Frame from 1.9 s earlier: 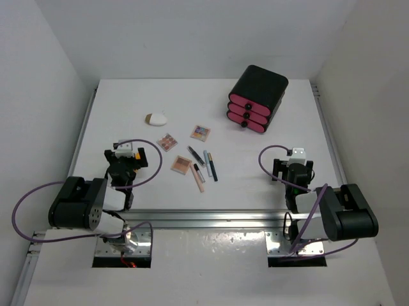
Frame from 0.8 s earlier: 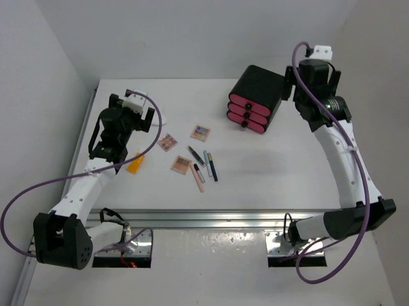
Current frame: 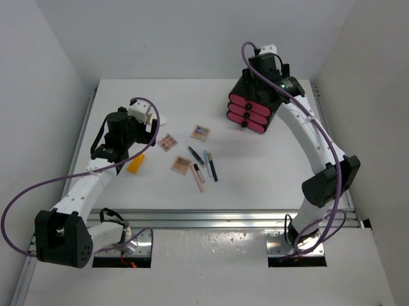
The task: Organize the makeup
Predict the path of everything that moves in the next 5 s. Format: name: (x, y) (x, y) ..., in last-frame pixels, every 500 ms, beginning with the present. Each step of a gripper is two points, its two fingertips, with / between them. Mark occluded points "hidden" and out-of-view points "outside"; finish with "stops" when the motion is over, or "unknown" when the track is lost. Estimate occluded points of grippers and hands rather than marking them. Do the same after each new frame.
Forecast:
pink drawer with black knob: (249, 105) (249, 105) (249, 105) (249, 105) (249, 105) (248, 106) (247, 109) (245, 114) stops
robot's left gripper: (136, 122)/(157, 130) (137, 132)/(157, 140) (136, 133)/(157, 140) (136, 133)/(157, 140) (136, 134)/(157, 141) (136, 135)/(157, 142) (136, 140)/(156, 147) (132, 145)/(152, 151) (131, 155)/(150, 162) (134, 161)/(143, 164) (136, 152)/(140, 154)
robot's right gripper: (255, 92)/(281, 90) (244, 109)/(262, 115) (244, 107)/(259, 113) (244, 107)/(256, 111) (246, 107)/(254, 110) (245, 108)/(251, 110) (237, 124)/(243, 126) (223, 130)/(245, 134) (216, 150)/(237, 143) (215, 156)/(234, 145) (220, 150)/(240, 139)

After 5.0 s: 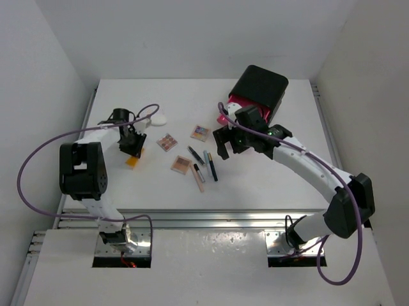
orange tube with white cap: (135, 157) (201, 89) (231, 102) (236, 114) stops
robot's left gripper: (136, 155)/(140, 157) (188, 70)/(194, 74) (233, 109)/(238, 112) (232, 105)/(244, 111) (228, 89)/(243, 98) (147, 95)/(167, 95) (149, 105)/(168, 106) (145, 115)/(163, 116) (142, 123)/(161, 123) (149, 122)/(167, 124) (154, 122)/(169, 126)
robot's right gripper: (219, 151)/(239, 140) (261, 132)/(286, 131) (272, 141)/(297, 144) (275, 148)/(300, 152) (278, 145)/(304, 147) (269, 149)/(294, 152) (265, 155)/(289, 156) (262, 157)/(287, 157) stops

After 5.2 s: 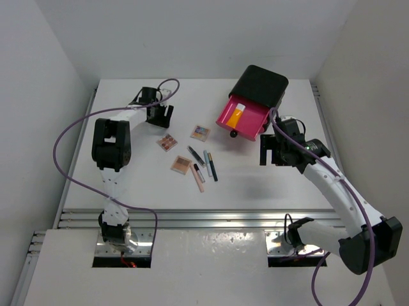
white oval bottle with tan cap: (157, 122) (157, 127) (156, 129) (156, 129) (154, 125) (171, 114) (220, 100) (241, 107) (244, 118) (247, 123) (247, 124)
robot's left gripper: (155, 122)/(169, 126) (159, 125)/(170, 129) (156, 127)/(167, 132) (156, 127)/(166, 133) (155, 126)/(165, 130) (156, 112)/(167, 115) (217, 85)/(229, 91) (242, 101)/(255, 106) (243, 110)/(255, 115) (243, 108)/(260, 116) (246, 87)/(258, 95)
robot's right gripper: (264, 160)/(289, 160) (264, 160)/(288, 160) (264, 160)/(288, 160) (263, 161)/(288, 160) (263, 161)/(288, 160) (264, 161)/(289, 160) (272, 157)/(298, 159) (277, 159)/(303, 163) (278, 161)/(304, 165) (279, 164)/(305, 167) (272, 158)/(292, 160)

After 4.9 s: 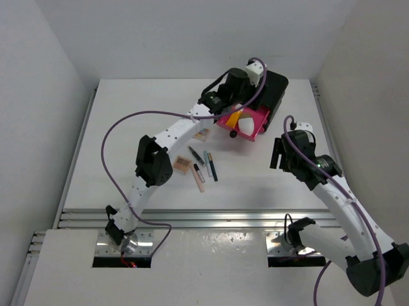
white oval bottle with tan cap: (247, 124) (247, 124) (247, 124) (247, 124) (247, 123) (248, 116) (254, 109) hidden hidden hidden hidden
pink drawer with black knob: (244, 116) (244, 116) (244, 116) (244, 116) (245, 115) (244, 111) (248, 107) (250, 103) stops
robot's left gripper: (247, 89)/(262, 98) (165, 80)/(177, 83) (154, 104)/(166, 106) (153, 104)/(164, 105) (152, 105)/(163, 105) (150, 105)/(161, 105) (149, 105)/(160, 105) stops
robot's right gripper: (275, 161)/(296, 163) (235, 142)/(254, 144) (225, 136)/(240, 140) (228, 132)/(241, 137) (233, 132)/(239, 134) (234, 124)/(240, 126) (240, 115)/(246, 117) (245, 107)/(251, 109) (248, 102)/(254, 104) (246, 105)/(256, 108) (246, 111)/(256, 116)

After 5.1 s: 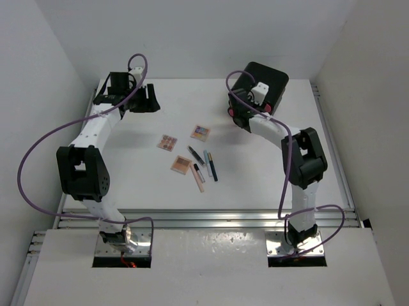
robot's right gripper: (245, 109)/(256, 115) (245, 112)/(255, 116) (245, 112)/(251, 115) (245, 115)/(248, 116) (241, 118)/(250, 122) (244, 108)/(255, 112) (245, 110)/(254, 114) (244, 109)/(254, 113) (246, 112)/(252, 114) (245, 114)/(250, 116) (240, 124)/(246, 126)

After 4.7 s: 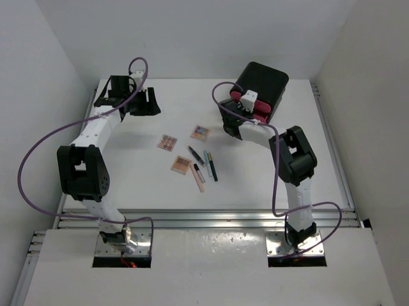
eyeshadow palette with round brown pans: (167, 143) (167, 143) (167, 143) (167, 143) (168, 143) (169, 133) (173, 108) hidden hidden hidden (238, 119)
robot's left gripper: (148, 111)/(160, 111) (148, 112)/(160, 112) (147, 115)/(165, 118) (159, 138)/(175, 145) (161, 140)/(175, 146) (164, 140)/(176, 146) (181, 88)/(195, 94) (232, 102)/(245, 109) (233, 105)/(246, 112) (233, 115)/(246, 121) (231, 108)/(248, 117)
robot's right gripper: (243, 117)/(249, 120) (238, 129)/(244, 132) (227, 131)/(247, 136) (223, 141)/(246, 141) (236, 146)/(259, 144) (249, 142)/(273, 142) (271, 140)/(295, 146) (274, 144)/(298, 150) (276, 145)/(300, 150) stops

